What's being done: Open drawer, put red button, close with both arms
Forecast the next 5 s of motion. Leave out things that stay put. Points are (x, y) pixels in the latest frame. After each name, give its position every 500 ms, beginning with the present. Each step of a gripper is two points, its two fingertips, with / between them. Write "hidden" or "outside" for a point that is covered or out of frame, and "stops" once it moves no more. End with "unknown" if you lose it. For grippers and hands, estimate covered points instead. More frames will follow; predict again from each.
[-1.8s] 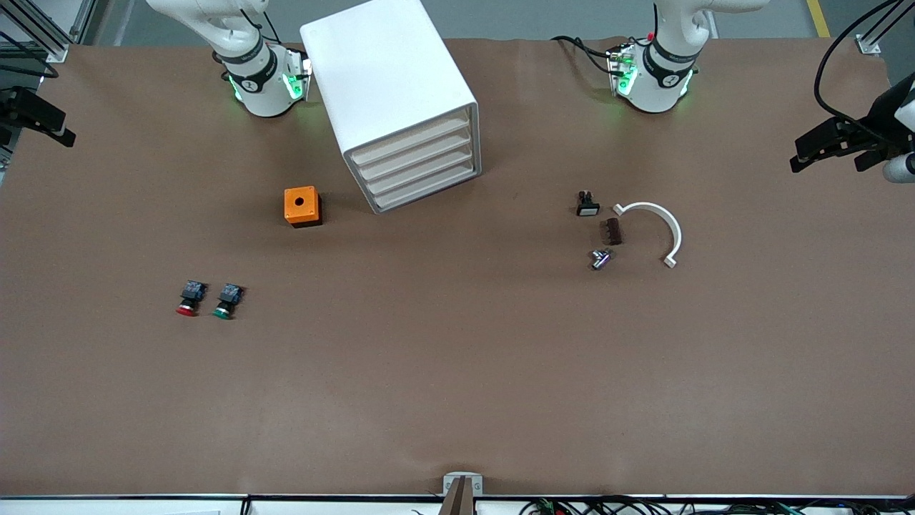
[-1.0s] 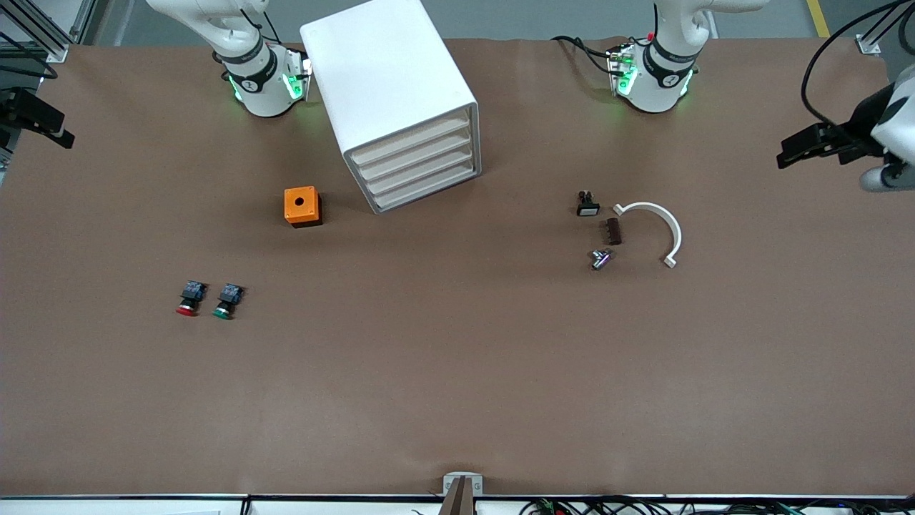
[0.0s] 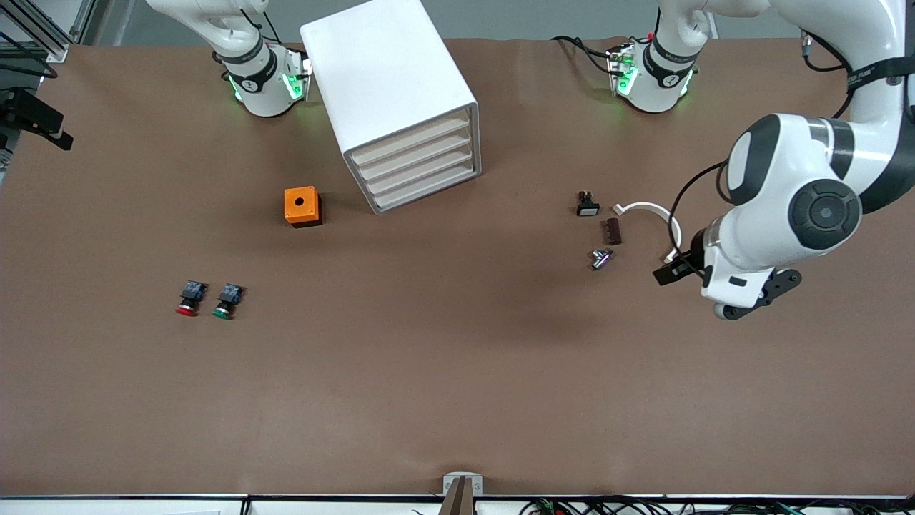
red push button: (190, 298) (190, 298) (190, 298) (190, 298) (190, 298) (190, 298) (190, 298) (190, 297) (190, 296) (190, 294) (235, 267)
white cabinet drawer: (399, 114) (399, 114) (399, 114) (399, 114) (399, 114) (399, 114) (399, 114) (401, 119) (412, 144) (424, 168) (427, 176)
robot's left gripper: (662, 273)/(703, 249) (576, 270)/(603, 234) (528, 267)/(537, 224) (488, 235)/(489, 200) (470, 198)/(471, 170) (456, 179)/(456, 159) (445, 160)/(445, 140) (442, 144)/(442, 139) (453, 164)/(453, 160) (470, 193)/(470, 190) (470, 203)/(471, 188)
robot's right gripper: (7, 144)/(69, 145) (20, 178)/(78, 178) (32, 208)/(85, 210) (35, 229)/(81, 235) (106, 270)/(146, 275) (148, 288)/(185, 295) (162, 290)/(196, 299) (169, 286)/(202, 295) (183, 287)/(200, 291) (185, 282)/(199, 287) (229, 239)/(244, 248)

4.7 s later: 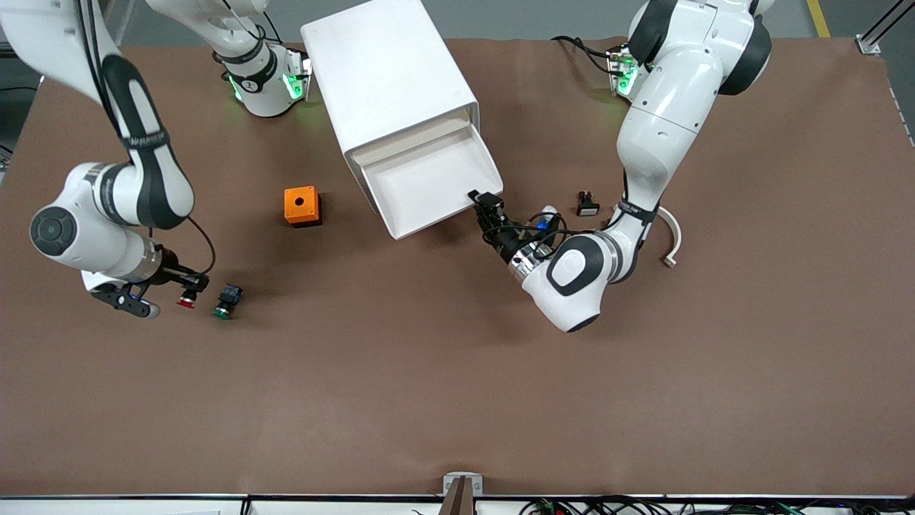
red push button: (190, 293) (258, 253) (325, 212) (382, 200) (416, 190) (431, 181) (433, 182) (433, 182) hidden (420, 160) hidden
white cabinet drawer: (427, 176) (427, 176) (427, 176) (427, 176) (427, 176) (427, 176) (427, 176) (427, 176) (427, 174) (415, 152) (404, 126)
robot's left gripper: (470, 195)/(470, 191) (473, 212)/(476, 190) (497, 250)/(512, 213) (510, 274)/(536, 241) (496, 316)/(527, 290) (483, 308)/(518, 287) (459, 286)/(494, 267) (438, 261)/(474, 244) (426, 233)/(462, 217) (413, 211)/(448, 195) (401, 193)/(434, 175)
robot's right gripper: (189, 276)/(204, 282) (263, 218)/(278, 229) (336, 187)/(350, 200) (393, 185)/(405, 198) (428, 174)/(438, 187) (441, 165)/(452, 178) (430, 158)/(457, 184) (369, 160)/(412, 182) (267, 194)/(317, 205) (136, 224)/(189, 225) (64, 220)/(119, 218)

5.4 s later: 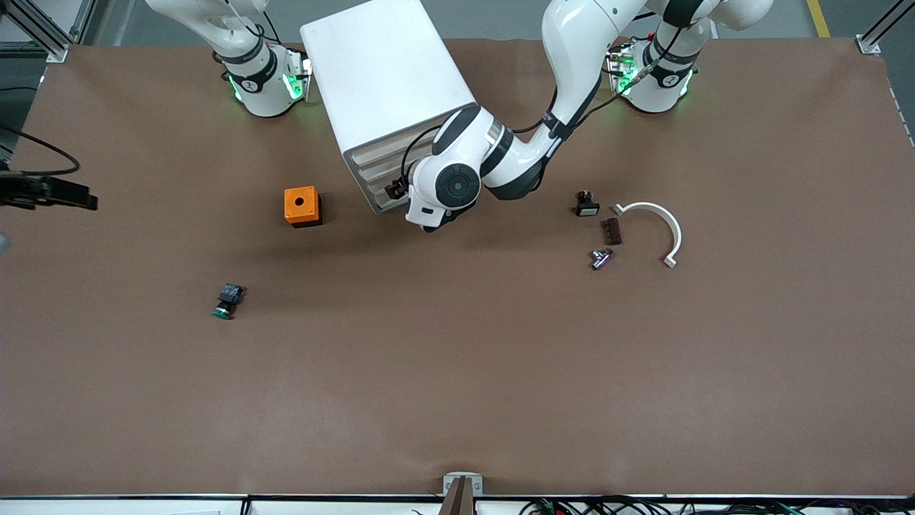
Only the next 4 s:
robot's left gripper: (395, 183)/(427, 163) (403, 203)/(434, 180) (473, 271)/(505, 242) (587, 241)/(628, 215) (722, 194)/(774, 180) (771, 174)/(828, 167) (794, 168)/(853, 164) (794, 147)/(856, 144) (789, 147)/(852, 145)
robot's right gripper: (37, 203)/(95, 204) (9, 173)/(72, 172) (8, 159)/(71, 158) (24, 147)/(84, 146) (32, 141)/(91, 140) (29, 143)/(88, 142) (25, 138)/(84, 138) stops

